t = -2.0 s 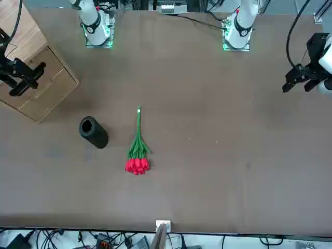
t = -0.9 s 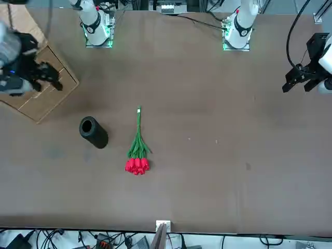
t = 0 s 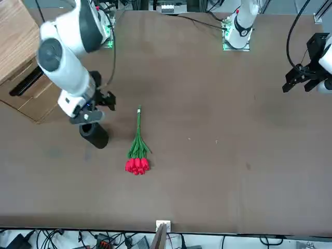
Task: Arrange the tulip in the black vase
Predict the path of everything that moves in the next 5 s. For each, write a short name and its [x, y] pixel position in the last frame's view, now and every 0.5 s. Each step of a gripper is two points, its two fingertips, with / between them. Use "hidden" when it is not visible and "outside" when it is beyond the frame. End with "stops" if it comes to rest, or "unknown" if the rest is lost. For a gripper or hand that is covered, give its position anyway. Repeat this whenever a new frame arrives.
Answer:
red tulip bouquet: [138, 148] [138, 148] [138, 148] [138, 148] [138, 148] [138, 148] [138, 148] [138, 148] [136, 149] [135, 152] [119, 150]
left gripper: [113, 109]/[95, 109] [132, 120]/[117, 120] [142, 125]/[129, 125] [143, 128]/[131, 127] [143, 130]/[132, 128] [144, 131]/[134, 129] [142, 132]/[136, 130] [141, 132]/[137, 131] [142, 133]/[138, 132] [141, 134]/[137, 133] [126, 131]/[122, 130]

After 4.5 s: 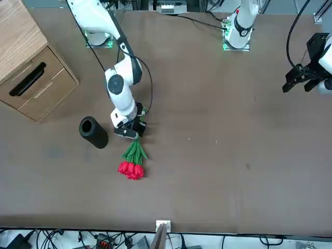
red tulip bouquet: [135, 152] [119, 150] [103, 148] [82, 148] [57, 147] [41, 135] [33, 126] [34, 121] [37, 113] [39, 109] [41, 110]
left gripper: [141, 134]/[137, 133] [126, 131]/[122, 130] [111, 128]/[107, 127] [95, 129]/[91, 126] [80, 127]/[77, 123] [72, 125]/[70, 121] [63, 122]/[62, 118] [62, 122]/[62, 117] [62, 120]/[63, 115] [63, 120]/[65, 115] [65, 122]/[66, 118]

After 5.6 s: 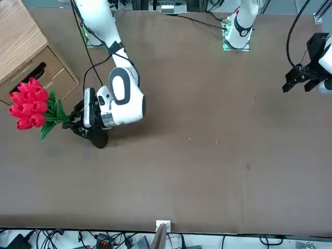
red tulip bouquet: [45, 110] [45, 108] [47, 108] [52, 111] [57, 116] [62, 122] [68, 126] [76, 125] [85, 121] stops
left gripper: [66, 123]/[68, 118] [66, 120]/[68, 116] [68, 120]/[69, 115] [71, 122]/[73, 118] [75, 126]/[77, 121] [79, 129]/[81, 124] [82, 134]/[83, 120] [90, 136]/[90, 113] [105, 133]/[101, 108] [114, 125]/[107, 103] [113, 121]/[99, 105]

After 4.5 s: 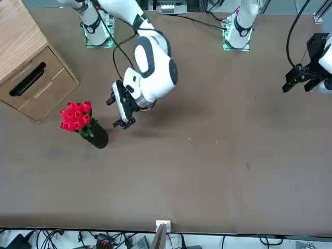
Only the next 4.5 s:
left gripper: [114, 125]/[107, 103] [113, 121]/[99, 105] [101, 120]/[83, 108] [79, 120]/[58, 111] [65, 125]/[42, 118] [48, 125]/[24, 121] [36, 118]/[12, 117] [32, 107]/[9, 107] [33, 97]/[10, 98] [33, 93]/[11, 93]

